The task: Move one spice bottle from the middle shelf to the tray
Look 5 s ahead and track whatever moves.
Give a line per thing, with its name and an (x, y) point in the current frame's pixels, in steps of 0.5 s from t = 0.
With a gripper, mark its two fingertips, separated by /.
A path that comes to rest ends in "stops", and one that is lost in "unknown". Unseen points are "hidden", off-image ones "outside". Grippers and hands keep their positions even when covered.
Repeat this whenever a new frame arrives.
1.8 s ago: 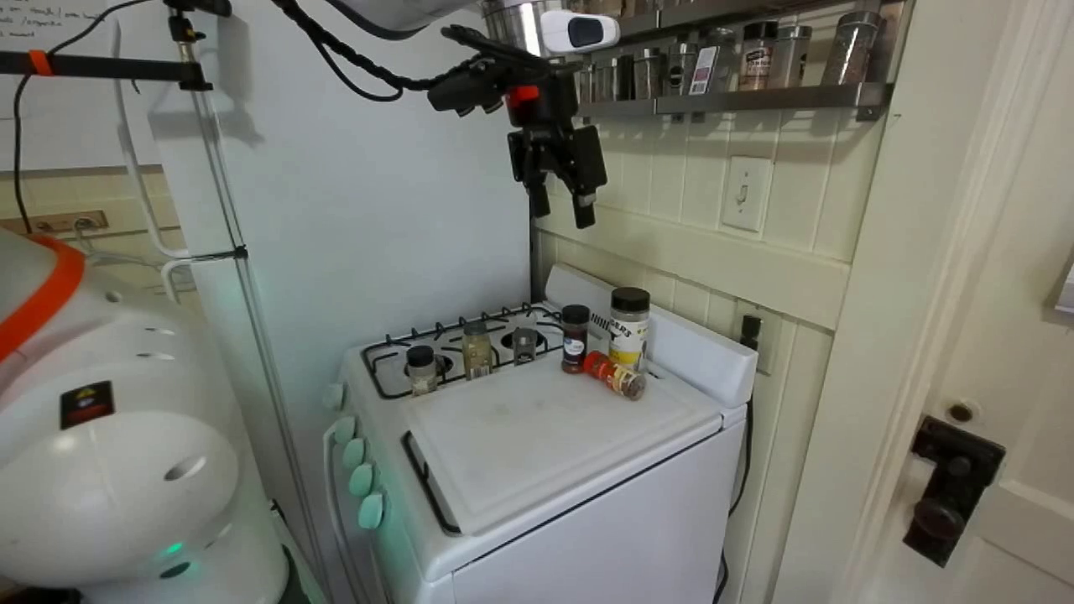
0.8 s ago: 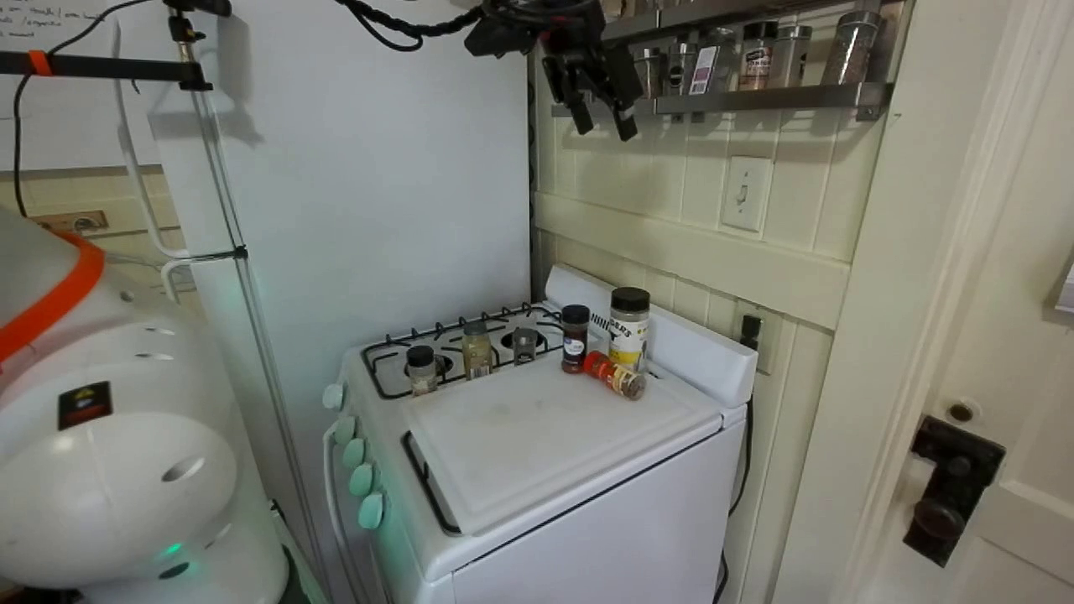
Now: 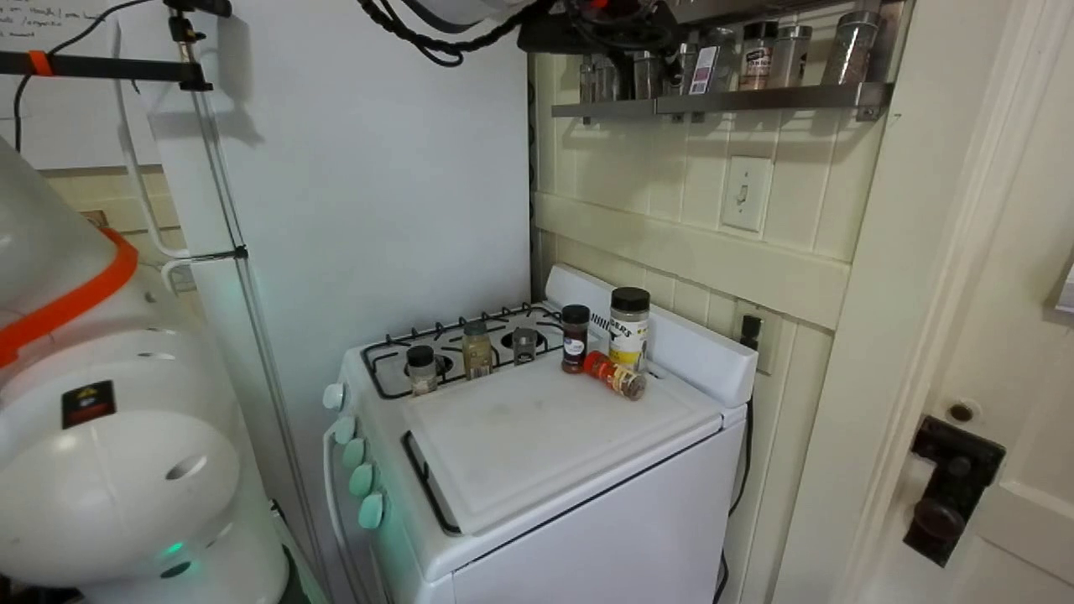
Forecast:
gripper: (677, 71)/(630, 71) (681, 71)/(633, 72) (685, 39)/(637, 40) (701, 45)/(652, 44) (698, 45)/(662, 44) (698, 50)/(664, 49) (695, 47)/(659, 47) (697, 47)/(662, 49) (699, 48)/(673, 50) (711, 43)/(683, 46) (698, 41)/(670, 45)

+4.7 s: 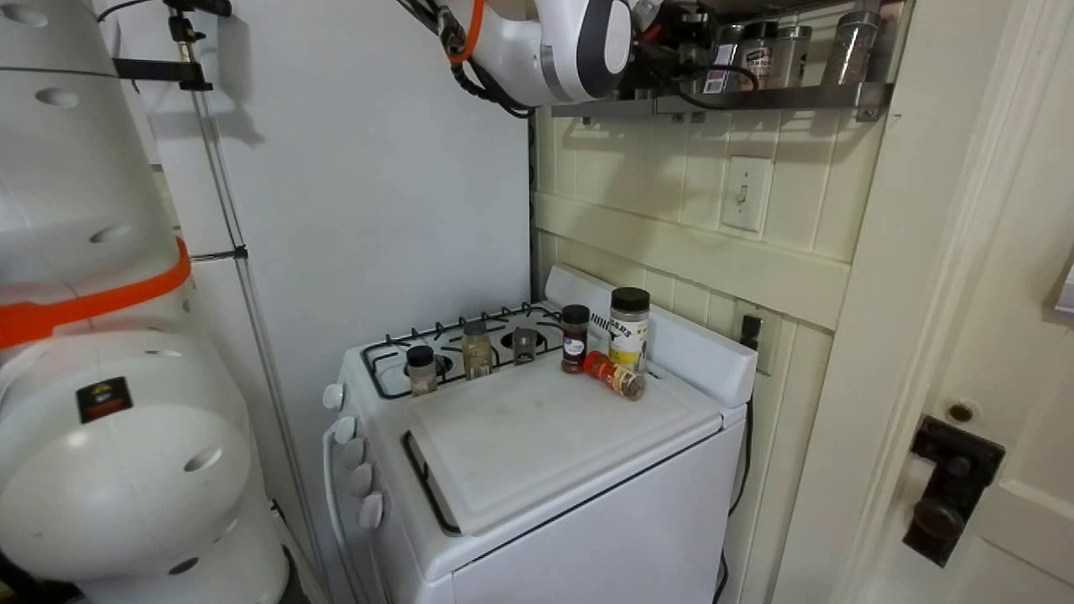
clear spice bottle with dark cap: (685, 75) (685, 75) (685, 75) (685, 75) (685, 74) (686, 70) (686, 67) (684, 65) (678, 57) (665, 61) (626, 95)
gripper: (708, 42)/(680, 45) (698, 41)/(670, 46) (700, 40)/(672, 48) (690, 41)/(662, 51) (693, 38)/(665, 50) (692, 35)/(664, 51) (688, 34)/(661, 51) (685, 31)/(658, 50) (678, 24)/(651, 43) (679, 30)/(650, 45) (632, 51)/(608, 57)

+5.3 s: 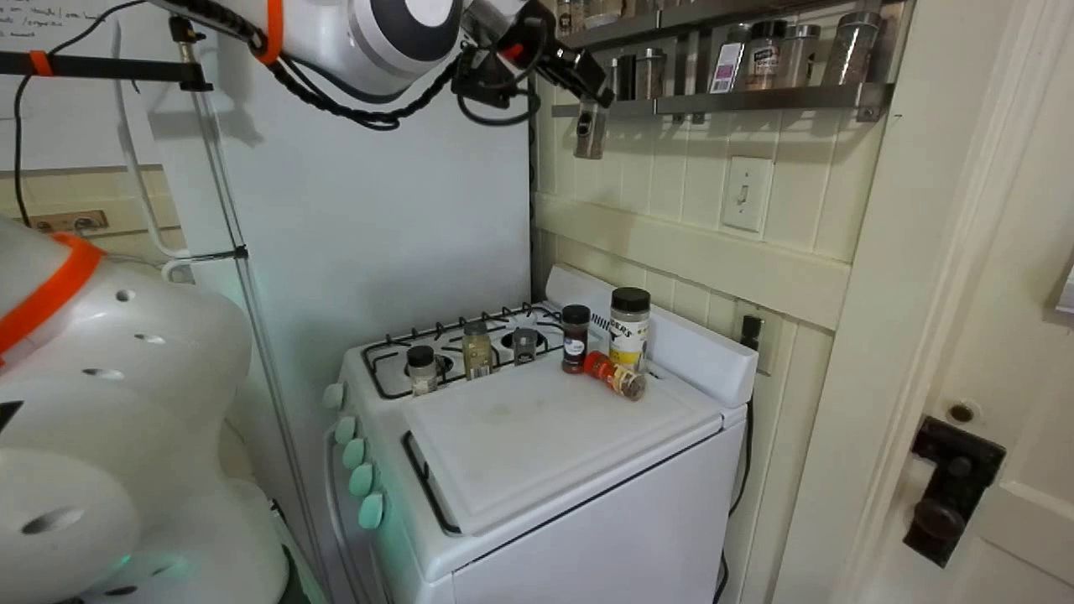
clear spice bottle with dark cap: (591, 128) (580, 208) (576, 224) (572, 235) (576, 250) (582, 280) (580, 311) (577, 323) (564, 330) (540, 341) (525, 349)
gripper: (610, 103)/(591, 100) (600, 197)/(589, 183) (601, 190)/(590, 176) (588, 212)/(577, 200) (595, 229)/(584, 218) (601, 263)/(593, 251) (599, 298)/(594, 284) (594, 309)/(591, 294) (587, 316)/(583, 302) (560, 330)/(557, 317) (537, 335)/(533, 324)

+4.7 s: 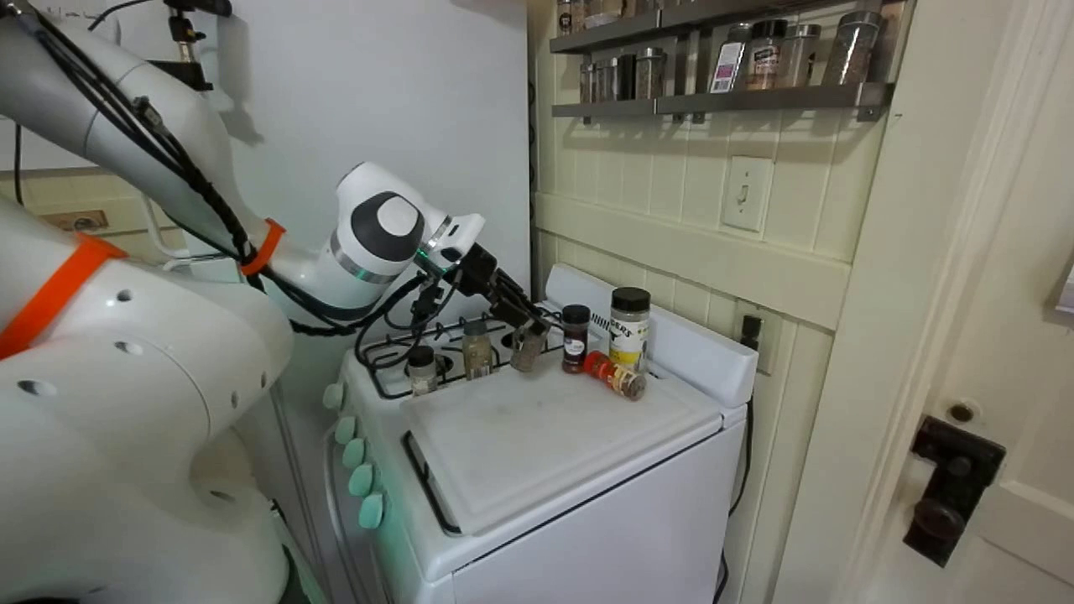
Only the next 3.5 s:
gripper: (544, 332)/(541, 320) (536, 337)/(532, 325) (541, 347)/(538, 334) (547, 349)/(544, 333) (545, 351)/(541, 325) (550, 334)/(550, 307) (560, 289)/(565, 259) (594, 257)/(586, 227)

